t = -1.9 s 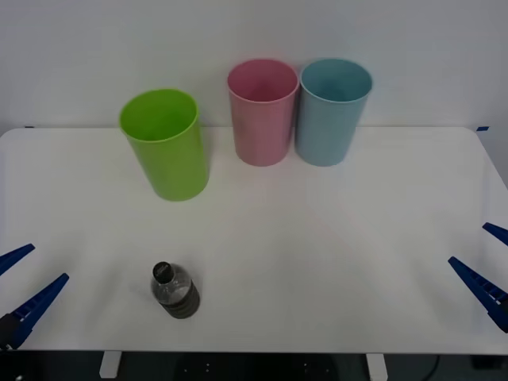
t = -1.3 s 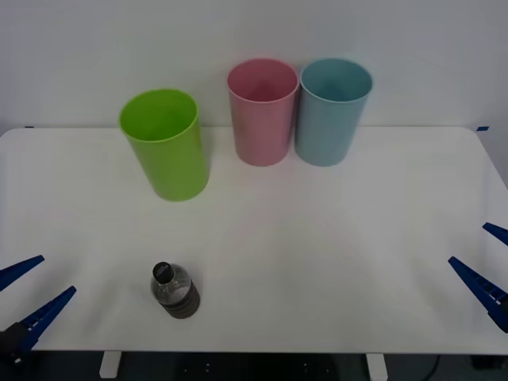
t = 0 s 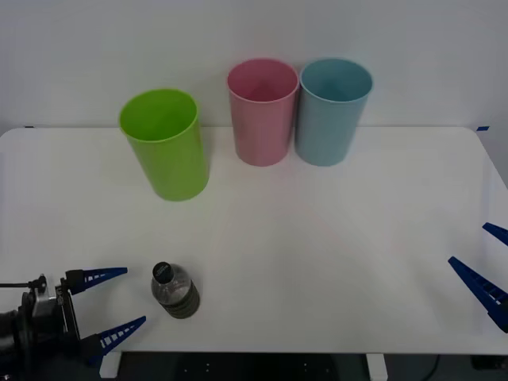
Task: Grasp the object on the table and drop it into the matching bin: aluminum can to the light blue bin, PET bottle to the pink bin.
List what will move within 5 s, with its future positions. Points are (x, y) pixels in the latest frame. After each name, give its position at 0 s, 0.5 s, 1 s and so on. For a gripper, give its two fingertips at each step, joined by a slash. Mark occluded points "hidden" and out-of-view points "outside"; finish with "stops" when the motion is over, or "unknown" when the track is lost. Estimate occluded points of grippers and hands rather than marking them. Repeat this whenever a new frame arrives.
PET bottle with black cap: (175, 291) (175, 291) (175, 291) (175, 291) (170, 287) (166, 283) (162, 263) (158, 225) (148, 178) (135, 126) (162, 88)
robot's left gripper: (143, 314)/(126, 271) (162, 314)/(146, 269) (182, 310)/(165, 265) (196, 306)/(178, 262) (195, 301)/(181, 266) (186, 284)/(182, 275) (177, 263)/(173, 255) (175, 222)/(169, 215) (168, 169)/(161, 165) (155, 117)/(148, 115) (160, 58)/(152, 58)

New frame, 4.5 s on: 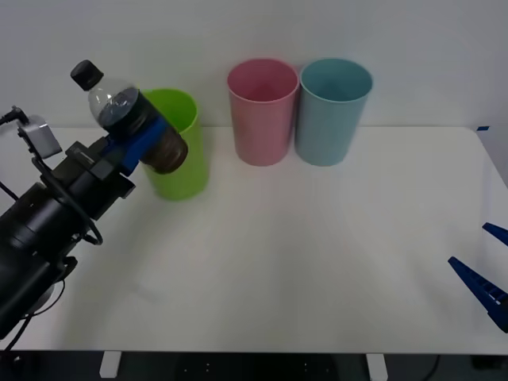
PET bottle with black cap: (134, 122) (164, 86) (193, 50) (223, 16) (252, 13) (259, 48) (259, 101) (261, 126) stops
robot's left gripper: (154, 113)/(147, 111) (162, 56)/(154, 56) (197, 16)/(188, 16) (236, 6)/(226, 5) (266, 2)/(256, 1) (273, 3)/(254, 0) (289, 6)/(242, 0) (279, 8)/(233, 5) (247, 27)/(202, 23) (206, 64)/(165, 54) (145, 105)/(107, 87)

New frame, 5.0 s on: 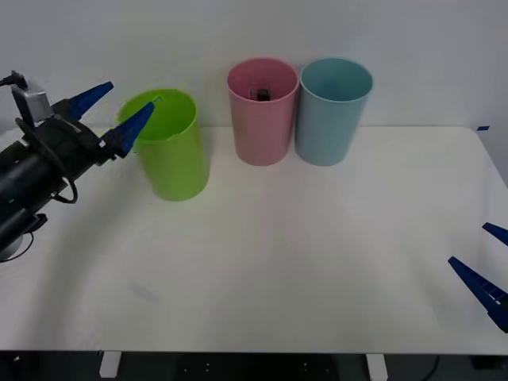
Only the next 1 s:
robot's left gripper: (145, 105)/(107, 87) (87, 150)/(49, 124) (55, 193)/(17, 161)

